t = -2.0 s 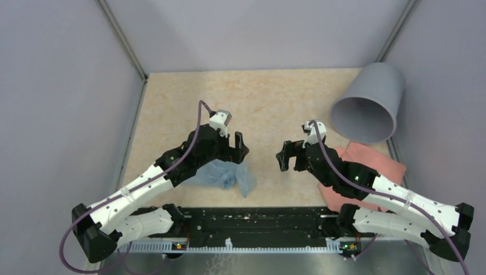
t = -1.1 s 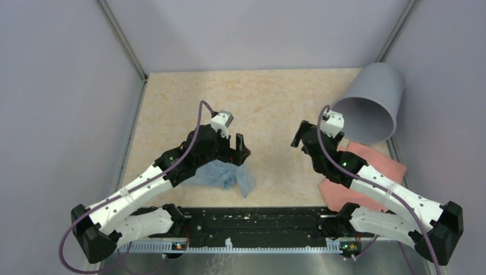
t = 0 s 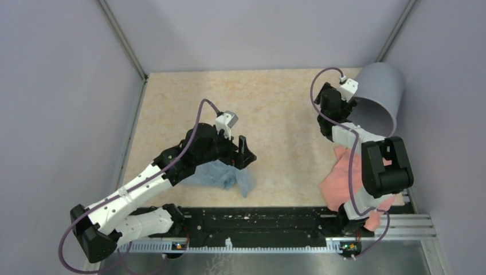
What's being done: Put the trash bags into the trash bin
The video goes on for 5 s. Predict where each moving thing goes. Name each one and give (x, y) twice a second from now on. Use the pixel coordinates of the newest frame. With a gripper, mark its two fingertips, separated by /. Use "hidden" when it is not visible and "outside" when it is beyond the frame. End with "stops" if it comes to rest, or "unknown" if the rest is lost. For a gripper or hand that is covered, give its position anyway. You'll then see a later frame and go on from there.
gray trash bin: (369, 103) (371, 96) (369, 89) (374, 80) (361, 93) (356, 101) (351, 105) (361, 97) stops
robot's left gripper: (239, 148)/(256, 157) (239, 147)/(256, 156) (239, 147)/(256, 156) (242, 147)/(258, 156) (242, 147)/(258, 156) (243, 147)/(259, 156) (244, 148)/(260, 157) (243, 149)/(260, 158) (231, 146)/(250, 152) (202, 146)/(225, 148) (202, 143)/(223, 144)
robot's right gripper: (326, 95)/(345, 105) (334, 93)/(337, 95) (335, 90)/(336, 90) (337, 83)/(338, 83) (330, 100)/(331, 100) (331, 104)/(337, 104) (327, 100)/(346, 98) (336, 95)/(358, 95) (322, 86)/(349, 85) (268, 130)/(288, 121) (242, 174)/(255, 163)

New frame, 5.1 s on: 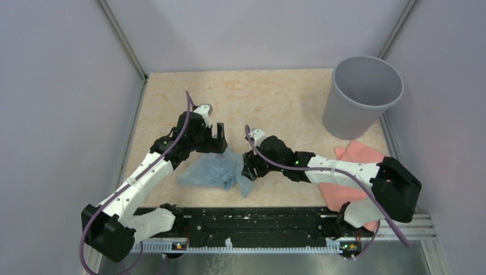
translucent blue trash bag: (219, 171) (232, 164) (242, 158) (240, 155) (234, 151) (232, 148) (234, 146) (243, 141) (251, 142) (251, 150) (253, 148)
robot's left gripper: (206, 143)/(226, 145) (217, 144)/(228, 145) (220, 148)/(233, 150) (217, 148)/(229, 149) (213, 149)/(213, 149) (214, 156)/(214, 156) (217, 154)/(217, 154) (204, 131)/(204, 131) (223, 145)/(223, 145) stops
robot's right gripper: (242, 172)/(250, 166) (250, 145)/(250, 145) (257, 137)/(257, 137) (255, 136)/(255, 136) (254, 127)/(266, 121) (254, 145)/(264, 143) (244, 147)/(248, 147) (281, 125)/(281, 125) (278, 137)/(290, 134) (265, 140)/(281, 135) (270, 137)/(287, 133)

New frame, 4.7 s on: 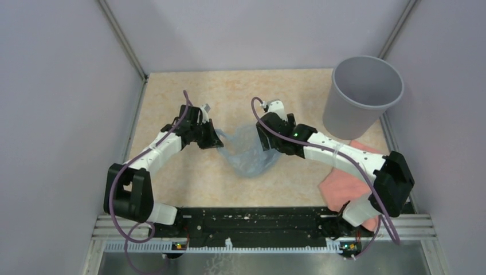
translucent blue trash bag: (251, 150) (255, 147) (253, 137) (252, 135) (252, 137) (251, 138) (252, 135) (252, 109) (250, 121) (248, 135) (248, 133)
robot's left gripper: (223, 145)/(223, 145) (223, 146)/(223, 146) (231, 119)/(231, 119) (226, 123)/(226, 123) (220, 139)/(220, 139) (216, 143)/(216, 143) (216, 147)/(216, 147) (221, 134)/(221, 134) (235, 90)/(235, 90) (230, 134)/(230, 134) (226, 131)/(226, 131)
robot's right gripper: (268, 140)/(287, 134) (267, 138)/(275, 136) (255, 142)/(258, 141) (246, 142)/(260, 139) (243, 127)/(261, 121) (284, 133)/(294, 134) (277, 139)/(288, 143) (279, 134)/(279, 134) (263, 89)/(263, 89) (262, 135)/(274, 132) (273, 128)/(288, 127)

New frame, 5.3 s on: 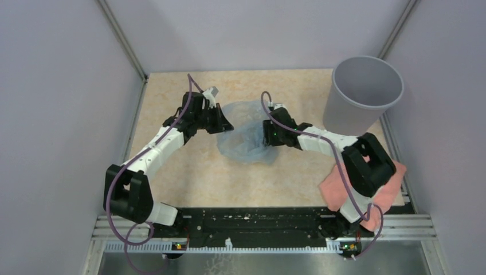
translucent blue trash bag: (248, 132) (252, 132) (252, 133) (253, 129) (249, 126) (246, 123) (245, 122) (245, 120) (246, 117) (245, 120) (241, 129)
robot's left gripper: (234, 128)/(234, 128) (255, 130)/(255, 130) (250, 138)/(250, 138) (247, 135)/(247, 135) (245, 134)/(245, 134) (237, 131)/(237, 131) (239, 129)/(239, 129) (239, 129)/(239, 129) (235, 127)/(235, 127) (225, 125)/(225, 125) (222, 130)/(222, 130)
robot's right gripper: (264, 142)/(273, 141) (257, 150)/(269, 148) (269, 139)/(285, 138) (274, 143)/(286, 143) (278, 136)/(279, 136) (274, 125)/(280, 124) (268, 131)/(277, 130) (265, 122)/(276, 122) (277, 118)/(277, 118) (281, 112)/(282, 112) (272, 127)/(289, 126)

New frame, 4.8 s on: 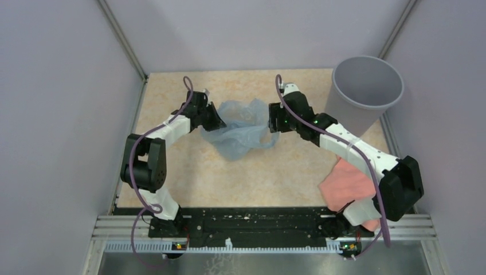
translucent blue trash bag: (241, 129) (241, 129) (241, 129) (241, 129) (256, 49) (252, 89) (255, 110) (264, 91) (264, 45) (242, 97) (237, 97)
robot's left gripper: (225, 125)/(225, 125) (222, 132)/(222, 132) (223, 132)/(223, 132) (224, 132)/(224, 132) (221, 30)/(221, 30) (225, 137)/(225, 137) (220, 97)/(220, 97) (226, 45)/(226, 45) (216, 49)/(216, 49) (216, 101)/(216, 101) (201, 89)/(201, 89)
robot's right gripper: (269, 124)/(282, 122) (277, 139)/(291, 141) (271, 137)/(280, 143) (270, 138)/(271, 140) (291, 21)/(291, 21) (280, 148)/(280, 148) (286, 90)/(286, 90) (293, 49)/(294, 49) (291, 47)/(291, 47) (275, 96)/(275, 96) (278, 96)/(282, 95)

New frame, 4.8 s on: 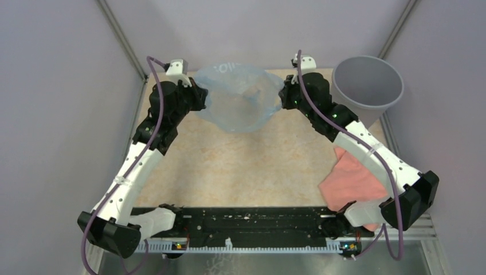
gray trash bin: (361, 96) (361, 96) (361, 96) (361, 96) (353, 98) (318, 103) (294, 108) (287, 110) stops
translucent blue trash bag: (238, 97) (233, 96) (212, 110) (190, 135) (184, 142) (192, 137) (202, 128) (196, 123) (186, 111) (204, 93) (221, 77)
robot's left gripper: (206, 90)/(206, 90) (190, 77)/(190, 77) (175, 78)/(175, 78) (176, 80)/(176, 80) (179, 81)/(179, 81) (181, 80)/(181, 80) (182, 69)/(182, 69) (173, 58)/(173, 58) (164, 41)/(164, 41) (181, 23)/(181, 23) (209, 2)/(209, 2)
robot's right gripper: (280, 92)/(280, 92) (272, 87)/(295, 82) (303, 74)/(327, 73) (322, 80)/(338, 80) (325, 86)/(326, 86) (286, 96)/(287, 95) (261, 109)/(262, 109) (246, 116)/(257, 111) (240, 114)/(260, 105) (256, 86)/(279, 68) (275, 79)/(302, 63)

